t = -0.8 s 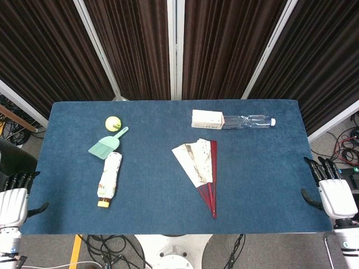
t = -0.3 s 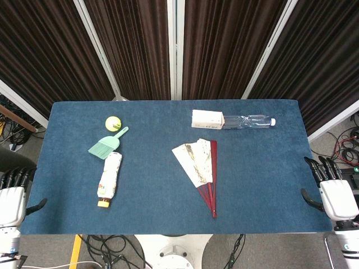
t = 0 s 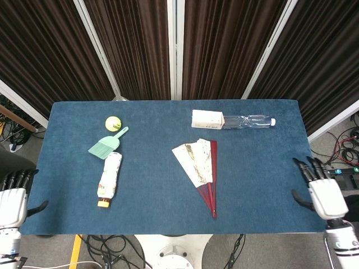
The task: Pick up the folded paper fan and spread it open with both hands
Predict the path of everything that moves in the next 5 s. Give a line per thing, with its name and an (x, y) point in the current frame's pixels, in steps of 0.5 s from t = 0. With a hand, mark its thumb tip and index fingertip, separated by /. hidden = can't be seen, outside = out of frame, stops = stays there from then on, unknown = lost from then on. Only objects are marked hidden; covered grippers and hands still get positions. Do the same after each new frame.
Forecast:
folding paper fan with red ribs: (199, 168) (199, 168) (199, 168) (192, 163) (187, 158) (183, 157) (176, 151) (162, 146) (153, 143) (153, 141) (173, 135)
left robot hand: (48, 201)/(39, 170) (49, 203)/(39, 172) (50, 207)/(41, 175) (52, 207)/(43, 175) (67, 194)/(59, 162) (100, 177)/(95, 146) (139, 169)/(144, 137) (159, 157)/(157, 133) (158, 149)/(153, 135) (152, 148)/(145, 136) (132, 154)/(131, 139)
right robot hand: (292, 190)/(293, 158) (236, 184)/(227, 164) (219, 179)/(209, 162) (206, 174)/(198, 164) (197, 167)/(190, 159) (190, 159)/(183, 152) (185, 146)/(178, 140) (171, 142)/(164, 134) (162, 139)/(157, 132) (165, 135)/(160, 129) (185, 139)/(177, 131)

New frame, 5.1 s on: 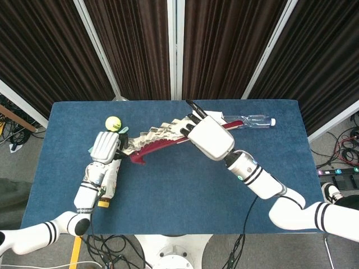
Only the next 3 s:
folding paper fan with red ribs: (177, 134) (188, 131) (194, 137) (194, 143) (199, 160) (197, 164) (196, 167)
left robot hand: (127, 155)/(127, 140) (125, 152)/(129, 138) (127, 152)/(131, 139) (134, 157)/(136, 145) (143, 167)/(153, 146) (138, 170)/(148, 139) (135, 171)/(145, 135)
right robot hand: (190, 140)/(181, 131) (209, 149)/(203, 140) (219, 155)/(213, 146) (227, 164)/(221, 155) (231, 178)/(222, 155) (242, 186)/(231, 155) (248, 191)/(236, 154)

